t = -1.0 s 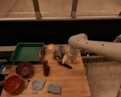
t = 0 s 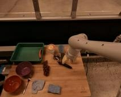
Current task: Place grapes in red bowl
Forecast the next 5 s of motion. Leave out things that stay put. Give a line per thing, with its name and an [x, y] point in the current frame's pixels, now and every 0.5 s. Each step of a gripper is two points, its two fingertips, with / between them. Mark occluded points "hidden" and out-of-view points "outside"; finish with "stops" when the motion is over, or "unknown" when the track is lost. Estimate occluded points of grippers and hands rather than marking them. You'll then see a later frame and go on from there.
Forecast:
bunch of dark grapes: [46, 69] [46, 69] [46, 69] [46, 69] [46, 69] [46, 69] [46, 69] [46, 69] [45, 70] [46, 71] [45, 68]
robot's right gripper: [63, 63]/[73, 61] [63, 63]/[73, 61] [63, 63]/[73, 61] [57, 64]/[66, 61] [47, 65]/[56, 60] [47, 65]/[56, 60] [45, 67]/[53, 63] [42, 70]/[50, 65] [42, 72]/[48, 69] [47, 70]/[48, 70] [49, 66]/[49, 66]

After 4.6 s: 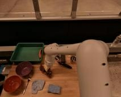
bunch of dark grapes: [46, 71] [44, 67] [42, 62] [40, 62] [38, 63] [29, 67] [18, 74] [13, 80] [13, 81] [13, 82] [15, 82]
robot's right gripper: [48, 70]/[48, 70] [49, 65]/[49, 64] [44, 59]/[44, 58] [39, 59]/[40, 58] [39, 59]/[39, 59] [29, 64]/[30, 64] [16, 72]/[17, 71] [11, 78]/[11, 77] [12, 81]/[12, 80] [8, 85]/[13, 77] [6, 87]/[14, 74]

